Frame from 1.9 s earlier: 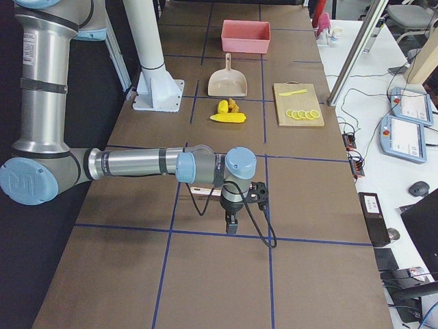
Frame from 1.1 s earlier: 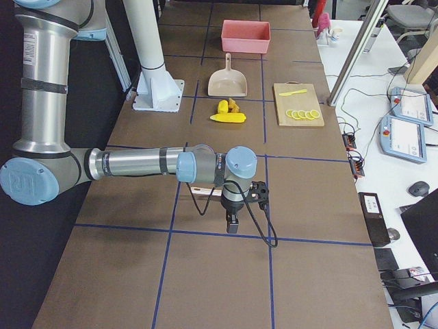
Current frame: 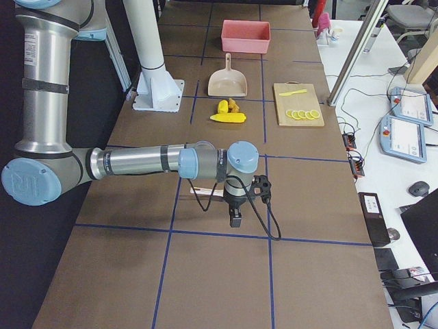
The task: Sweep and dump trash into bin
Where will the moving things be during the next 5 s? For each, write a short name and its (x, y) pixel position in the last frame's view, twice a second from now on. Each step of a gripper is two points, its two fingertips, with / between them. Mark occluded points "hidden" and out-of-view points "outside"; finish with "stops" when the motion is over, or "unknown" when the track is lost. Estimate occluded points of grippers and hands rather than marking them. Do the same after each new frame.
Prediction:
beige hand brush with dark bristles: (225, 194) (225, 194) (225, 194) (225, 194) (225, 194) (225, 194) (226, 192) (229, 183) (230, 176) stops
robot's left gripper: outside/(247, 3) outside/(247, 5) (252, 1)/(247, 6) (252, 1)/(247, 7) (252, 1)/(247, 7) (252, 1)/(247, 6) (252, 1)/(247, 6) (258, 2)/(252, 7) (260, 11)/(250, 15) (256, 26)/(244, 28) (245, 43)/(231, 44)
robot's right gripper: (230, 200)/(233, 223) (233, 177)/(235, 198) (228, 166)/(229, 185) (223, 178)/(224, 196) (215, 184)/(215, 201) (212, 192)/(212, 199) (212, 192)/(212, 197) (215, 184)/(215, 189) (217, 173)/(218, 178) stops

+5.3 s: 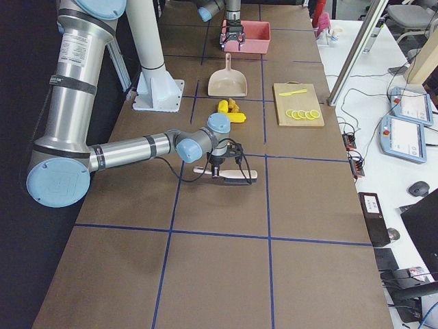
beige dustpan: (227, 81) (227, 81) (227, 81) (227, 81) (227, 81) (227, 81) (231, 76) (233, 72) (233, 73) (231, 77) (229, 80)
robot's left gripper: (238, 52)/(224, 52) (233, 60)/(219, 60) (234, 65)/(221, 65) (232, 68)/(218, 68) (231, 71)/(218, 70) (229, 73)/(221, 73) (230, 71)/(226, 71) (234, 66)/(230, 66) (236, 63)/(231, 63) (234, 66)/(229, 66) (229, 70)/(225, 70)

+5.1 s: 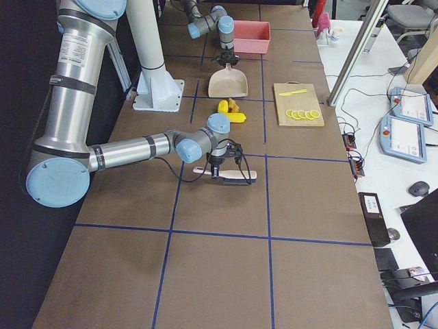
beige hand brush with dark bristles: (227, 175) (227, 170) (227, 166) (226, 151) (224, 137) (222, 128) (222, 122) (222, 116) (221, 110) (221, 105) (221, 101)
yellow corn cob: (229, 118) (229, 118) (229, 118) (229, 118) (229, 118) (229, 117) (229, 116) (229, 113) (229, 108) (229, 103) (229, 100)
small yellow toy potato: (222, 107) (222, 107) (222, 107) (222, 107) (222, 107) (222, 107) (222, 106) (222, 104) (221, 99) (220, 95) (220, 91)
tan ginger root: (233, 106) (233, 106) (233, 106) (233, 106) (233, 106) (233, 106) (233, 105) (233, 104) (233, 99) (232, 95) (232, 92)
robot's right gripper: (214, 173)/(214, 178) (214, 173)/(214, 178) (214, 166)/(214, 171) (213, 148)/(213, 153) (213, 133)/(213, 137) (211, 124)/(210, 128) (209, 120)/(209, 124) (210, 114)/(209, 117) (210, 106)/(210, 110) (209, 102)/(208, 106) (208, 98)/(207, 102)

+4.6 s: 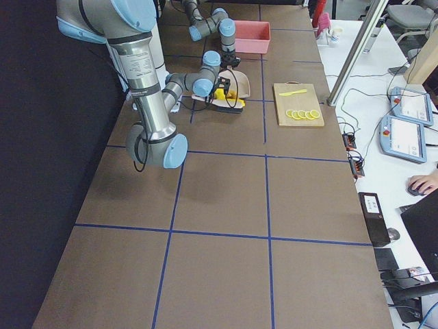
beige hand brush with dark bristles: (220, 104) (221, 100) (221, 97) (221, 94) (222, 91) (222, 89) (221, 88) (221, 87) (221, 88) (221, 90) (222, 93)
yellow corn cob: (229, 102) (229, 99) (229, 96) (229, 93) (230, 89) stops
small yellow toy potato: (220, 94) (220, 91) (220, 87) (221, 85) (221, 83) (222, 81) (222, 79) (222, 78) (223, 79) stops
tan ginger root: (232, 95) (232, 92) (232, 89) (233, 86) (235, 84) stops
robot's right gripper: (209, 101)/(208, 105) (208, 97)/(207, 101) (209, 94)/(209, 97) (210, 91)/(210, 94) (211, 89)/(210, 92) (211, 87)/(210, 90) (210, 86)/(210, 89) (210, 85)/(210, 88) (209, 85)/(209, 88) (209, 87)/(209, 91) (211, 92)/(210, 95)

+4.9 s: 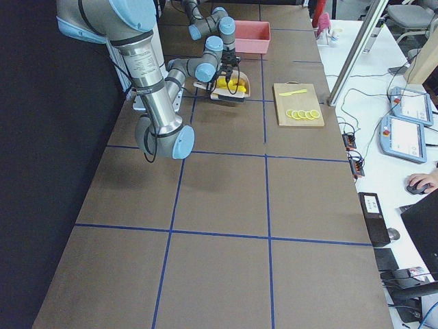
beige hand brush with dark bristles: (222, 93) (222, 95) (223, 98) (225, 100) (226, 102) (227, 104) (227, 105) stops
beige dustpan: (230, 84) (231, 83) (232, 82) (236, 77) (241, 69) (248, 55) (254, 39) (256, 28) (256, 22) (255, 17) (256, 15)
yellow corn cob: (230, 88) (231, 88) (232, 88) (235, 83) (240, 74) (248, 58) (254, 42) (256, 32) (255, 26) (255, 21) (256, 19)
small yellow toy potato: (223, 82) (224, 82) (225, 83) (228, 78) (233, 69) (241, 53) (247, 37) (249, 27) (249, 21) (249, 15) (250, 13)
tan ginger root: (237, 82) (238, 82) (239, 81) (242, 77) (246, 69) (254, 55) (259, 38) (261, 28) (260, 23) (259, 17) (260, 15)
robot's left gripper: (230, 73)/(226, 73) (230, 73)/(226, 73) (231, 73)/(227, 73) (232, 72)/(227, 73) (236, 68)/(231, 68) (244, 55)/(240, 55) (252, 39)/(247, 38) (257, 27)/(252, 27) (257, 18)/(252, 18) (253, 15)/(249, 15) (255, 11)/(251, 11)
robot's right gripper: (210, 90)/(209, 93) (211, 93)/(210, 97) (212, 96)/(211, 100) (214, 99)/(213, 102) (215, 100)/(214, 104) (215, 103)/(215, 106) stops

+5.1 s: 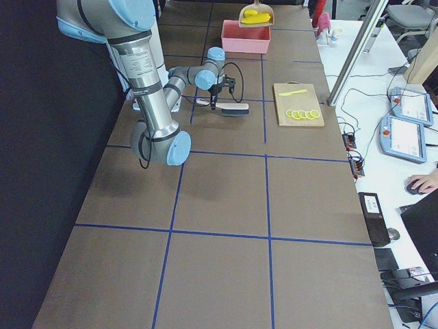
beige dustpan: (257, 14) (252, 12) (247, 10) (248, 9) (249, 8) (250, 7) (250, 6) (251, 6) stops
yellow corn cob: (256, 19) (250, 21) (245, 23) hidden hidden hidden hidden hidden hidden hidden hidden
small yellow toy potato: (250, 13) (245, 13) (239, 14) (232, 28) (229, 36) stops
tan ginger root: (260, 15) (257, 12) (253, 8) (249, 13) (247, 15) (248, 13) (249, 12) (250, 11) (250, 11) (248, 24) (245, 39)
robot's left gripper: (256, 9)/(252, 10) (255, 4)/(251, 3) outside outside outside outside outside outside outside stops

